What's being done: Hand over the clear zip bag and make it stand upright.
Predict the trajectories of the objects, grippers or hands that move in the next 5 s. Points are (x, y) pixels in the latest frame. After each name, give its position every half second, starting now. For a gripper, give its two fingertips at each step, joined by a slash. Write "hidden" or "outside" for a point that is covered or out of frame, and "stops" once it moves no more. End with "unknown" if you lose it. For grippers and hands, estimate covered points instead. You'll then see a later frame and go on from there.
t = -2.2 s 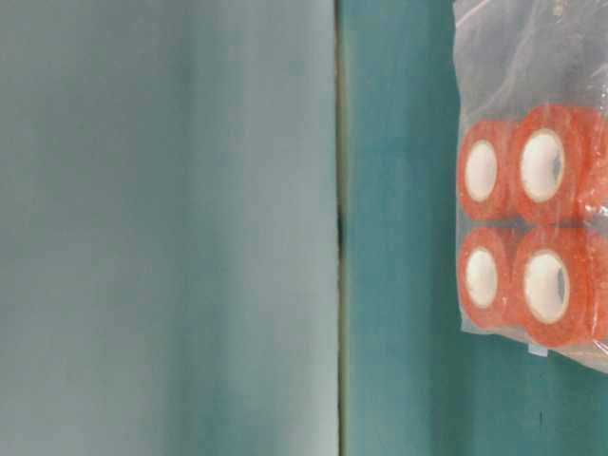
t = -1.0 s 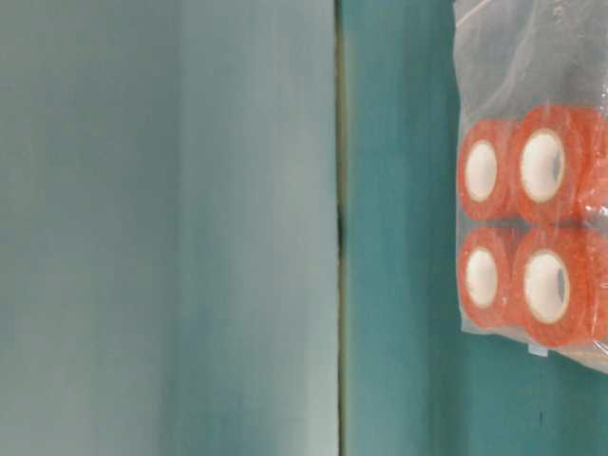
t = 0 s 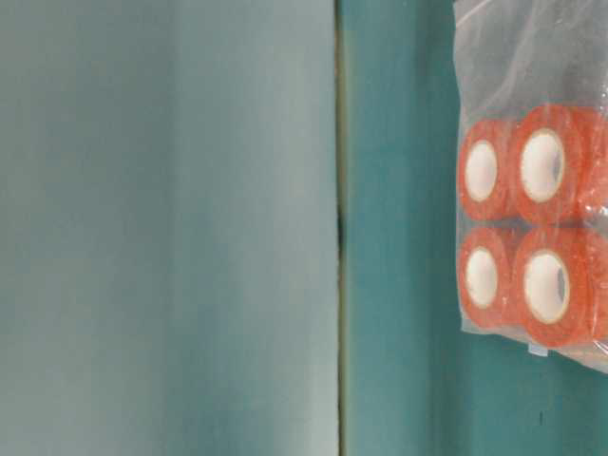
clear zip bag with orange tape rolls: (534, 175) (534, 175) (534, 175) (529, 176) (506, 179) (484, 183) (443, 189) (391, 198) (349, 179) (332, 172) (336, 154)
left gripper: outside (491, 40)/(532, 3) (497, 68)/(534, 18) (511, 47)/(520, 36) (453, 79)/(459, 70) (394, 111)/(398, 104) (323, 140)/(326, 135) (244, 168)/(246, 162) (199, 191)/(201, 185) (185, 193)/(187, 188) (187, 172)/(188, 169)

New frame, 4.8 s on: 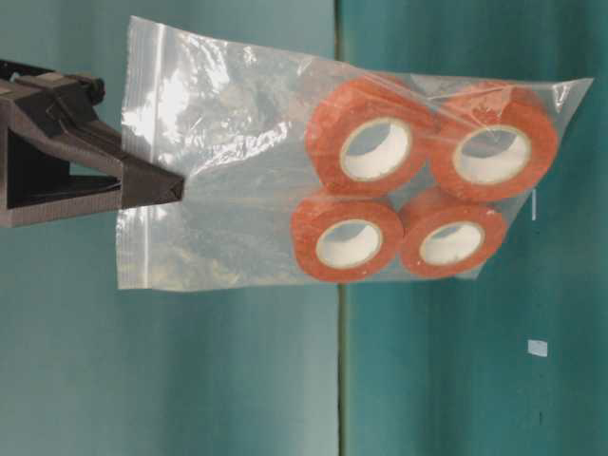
clear zip bag with orange tape rolls: (329, 166) (346, 137) (331, 169) (340, 172) (349, 176) (343, 180) (336, 185) (342, 193) (350, 190) (354, 187) (354, 191)
left gripper: (181, 189)/(183, 185) (194, 148)/(194, 146) (198, 162)/(198, 160) (204, 166)/(204, 166) (211, 170)/(211, 172) (212, 166)/(212, 169) (214, 163)/(214, 166) (224, 182)/(223, 186) (246, 181)/(245, 185) (255, 178)/(254, 181) (256, 183)/(255, 187)
right gripper: outside (70, 431)/(56, 427) (73, 425)/(61, 421) (86, 440)/(73, 437) (98, 454)/(85, 452) (111, 454)/(98, 450) (124, 452)/(112, 448) (139, 454)/(126, 451) (254, 438)/(243, 433) (387, 378)/(355, 368) (448, 250)/(404, 261)

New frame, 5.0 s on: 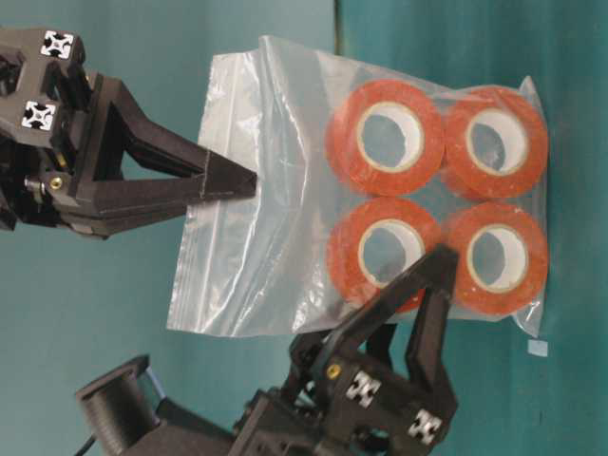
left gripper: (256, 183)/(255, 187) (256, 183)/(255, 187) (256, 183)/(255, 187) (260, 180)/(259, 184) (250, 169)/(246, 173) (203, 169)/(213, 174) (165, 131)/(174, 132) (134, 88)/(140, 85) (126, 62)/(132, 60) (117, 36)/(124, 35) (112, 20)/(118, 20)
right gripper: (448, 250)/(404, 261) (480, 226)/(432, 245) (468, 224)/(448, 237) (472, 219)/(453, 233) stops

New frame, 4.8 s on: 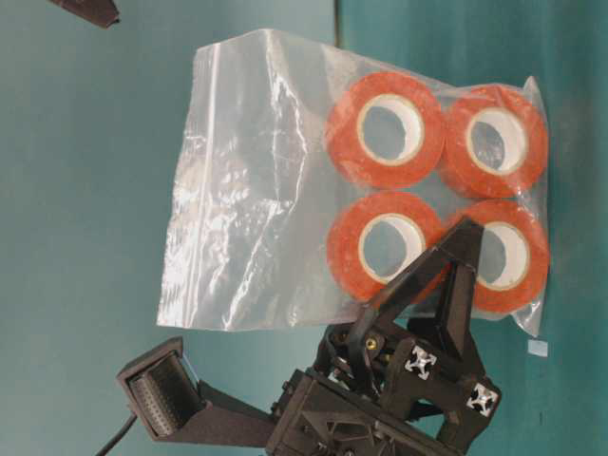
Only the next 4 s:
left gripper: (112, 21)/(119, 21) (111, 19)/(118, 19) (110, 17)/(117, 17) (112, 17)/(119, 16) (113, 16)/(121, 15) (115, 16)/(123, 14) (117, 16)/(124, 14) (122, 14)/(130, 13) (125, 13)/(132, 11)

